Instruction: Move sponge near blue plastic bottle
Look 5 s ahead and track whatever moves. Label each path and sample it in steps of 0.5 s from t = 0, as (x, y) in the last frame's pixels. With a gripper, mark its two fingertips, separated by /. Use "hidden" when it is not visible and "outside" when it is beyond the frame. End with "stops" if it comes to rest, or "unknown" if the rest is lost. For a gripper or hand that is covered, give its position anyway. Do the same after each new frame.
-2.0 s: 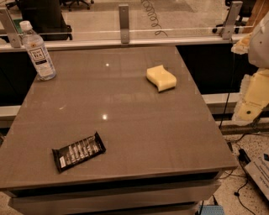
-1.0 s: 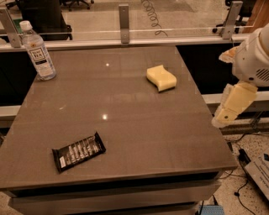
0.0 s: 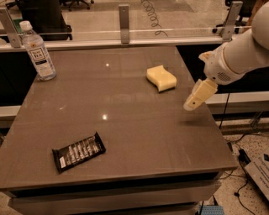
yellow sponge: (161, 78) (161, 78) (161, 78) (161, 78) (161, 77) (160, 75) (159, 71) (155, 69) (144, 65) (141, 60) (134, 58)
robot gripper: (187, 107)/(200, 57) (177, 103)/(193, 62) (167, 95)/(184, 62) (160, 89)/(177, 61) (158, 90)/(174, 66) (158, 89)/(171, 71) (161, 84)/(167, 74) (159, 82)/(164, 73) (150, 76)/(155, 67) (148, 71)/(152, 63) (141, 68)/(145, 60)

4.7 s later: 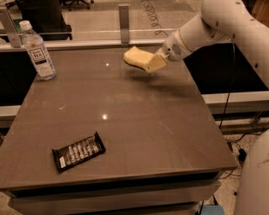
yellow sponge: (140, 59) (131, 58) (117, 56) (102, 59) (90, 62) (81, 66) (71, 70) (71, 70) (70, 71) stops
robot gripper: (147, 70)/(151, 61) (138, 67)/(143, 59) (125, 65)/(129, 57) (110, 68)/(113, 60) (99, 71)/(102, 62) (92, 74)/(94, 65) (84, 77)/(85, 68) (83, 77)/(84, 68) stops

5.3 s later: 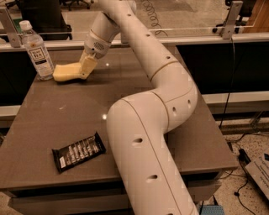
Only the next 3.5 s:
robot gripper: (83, 77)/(82, 68) (82, 80)/(81, 67) (84, 81)/(81, 61) (92, 74)/(91, 55) (101, 67)/(102, 50) (111, 59)/(113, 43) (124, 47)/(127, 33) (129, 53)/(134, 40)

